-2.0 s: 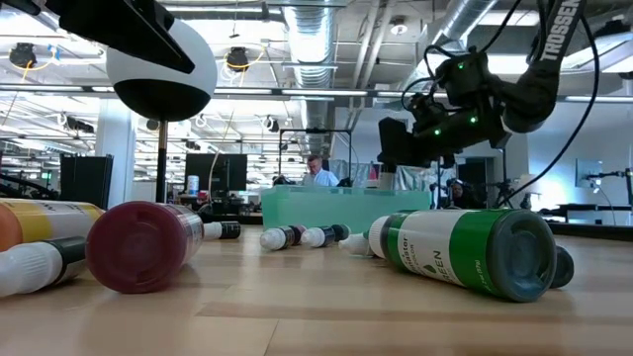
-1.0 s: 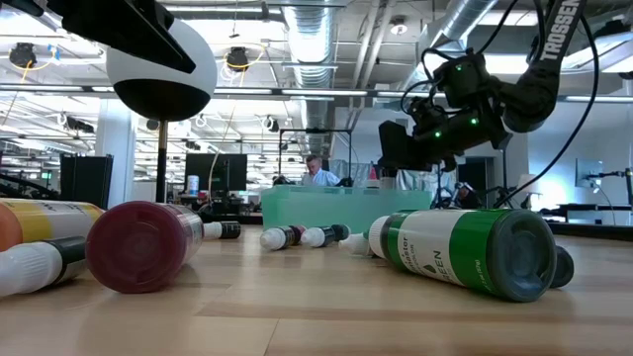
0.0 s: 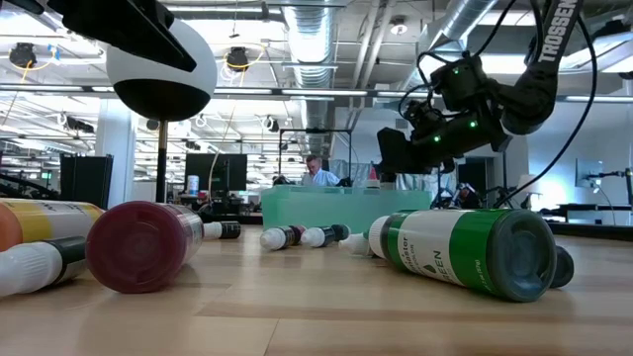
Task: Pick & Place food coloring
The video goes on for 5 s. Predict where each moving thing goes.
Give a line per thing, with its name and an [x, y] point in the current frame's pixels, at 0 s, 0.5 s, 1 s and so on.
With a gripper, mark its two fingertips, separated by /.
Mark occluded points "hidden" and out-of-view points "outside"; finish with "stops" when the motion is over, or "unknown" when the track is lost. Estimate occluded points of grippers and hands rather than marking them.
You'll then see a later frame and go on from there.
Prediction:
large dark food coloring bottle: [388, 186] [381, 197] stops
robot's left gripper: [194, 67]/[181, 61] [192, 67]/[178, 61] [192, 68]/[178, 63] [192, 68]/[178, 63] [192, 68]/[177, 63] [192, 68]/[178, 63] [179, 57]/[145, 36] [117, 118]/[85, 77] [108, 138]/[59, 87] outside outside
robot's right gripper: [378, 169]/[386, 170] [370, 180]/[379, 180] [372, 184]/[382, 185] [369, 183]/[383, 183] [368, 135]/[383, 136] [394, 77]/[401, 89] [427, 78]/[417, 98] [431, 83]/[418, 100] [444, 86]/[427, 102] [440, 80]/[424, 97] [440, 80]/[424, 97]

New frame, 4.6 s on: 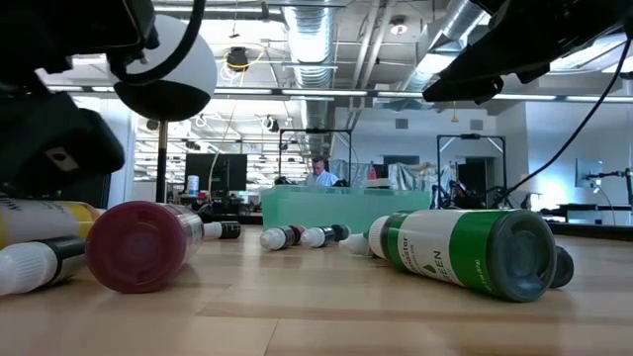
robot's left gripper: outside outside [57, 144]/[9, 132] [131, 140]/[108, 128] [120, 194]/[94, 184] [133, 199]/[108, 190] [119, 215]/[91, 205] [120, 216]/[92, 208] [98, 247]/[68, 245] [81, 246]/[47, 244] [81, 246]/[47, 244]

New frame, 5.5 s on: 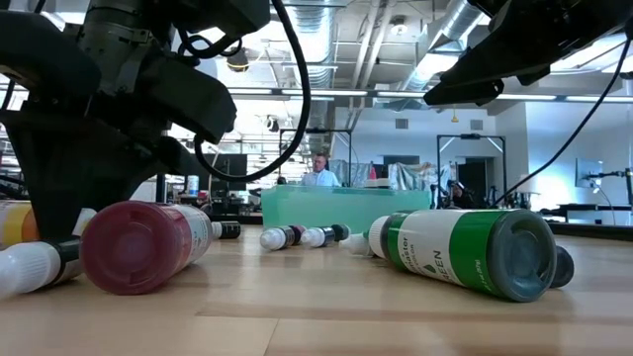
large yellow food coloring bottle: [32, 226] [35, 226] [116, 190] [233, 79] [315, 44] [346, 78] [346, 126] [347, 159] [350, 169] stops
robot's left gripper: [80, 246]/[48, 244] [85, 246]/[54, 244] [176, 194]/[153, 191] [282, 43]/[276, 38] [350, 18]/[352, 15] [353, 61]/[356, 57] [349, 113]/[355, 109] [350, 147]/[358, 143] [345, 156]/[354, 153] [359, 156]/[369, 154] [351, 158]/[361, 155]
robot's right gripper: [441, 83]/[425, 101] [441, 83]/[425, 101] [441, 84]/[425, 101] [440, 82]/[425, 100] [444, 80]/[427, 99] [466, 67]/[442, 91] [473, 69]/[451, 95] [468, 121]/[448, 136] [449, 140]/[436, 150] [451, 139]/[437, 150] [455, 141]/[439, 152]

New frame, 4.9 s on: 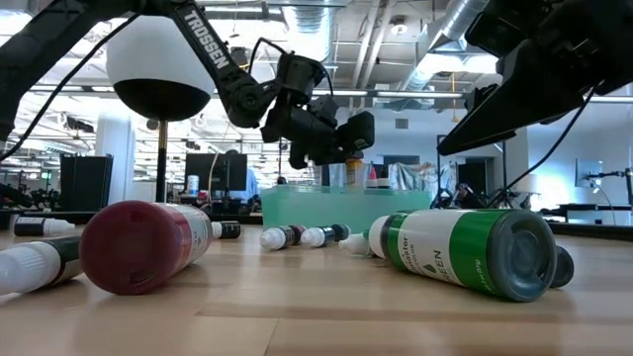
large yellow food coloring bottle: [354, 171] [352, 172] [351, 173] [355, 171] [354, 173] [352, 175] [351, 177] [351, 178] [353, 182] [356, 191] [358, 199]

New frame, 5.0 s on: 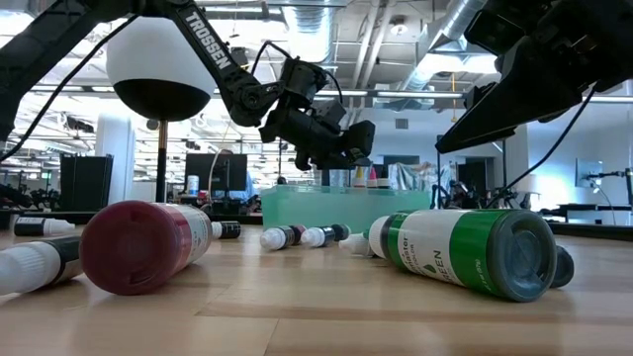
robot's left gripper: [356, 166]/[369, 163] [357, 173]/[368, 173] [357, 177]/[367, 180] [350, 186]/[360, 189] [346, 184]/[356, 188] [350, 186]/[360, 189] [348, 187]/[357, 191] [346, 187]/[355, 191] stops

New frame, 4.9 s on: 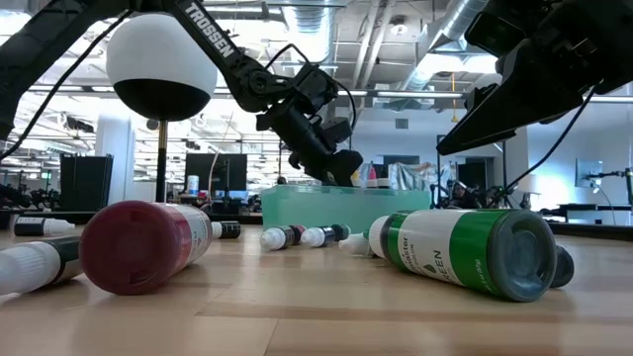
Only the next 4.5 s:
large green food coloring bottle: [462, 251] [462, 251] [462, 251] [462, 251] [462, 251] [462, 251] [475, 249] [492, 247] [508, 245] [512, 246]
robot's left gripper: [342, 187]/[351, 191] [339, 189]/[348, 193] [331, 168]/[339, 171] [284, 100]/[287, 97] [211, 50]/[203, 36] [195, 15]/[180, 0] [193, 11]/outside stops
robot's right gripper: [455, 140]/[439, 152] [455, 141]/[439, 152] [455, 141]/[439, 152] [449, 131]/[436, 146] [417, 78]/[409, 116] [393, 104]/[410, 145] [377, 166]/[410, 190] [380, 185]/[412, 204] [432, 229]/[447, 235] [459, 232]/[449, 236]

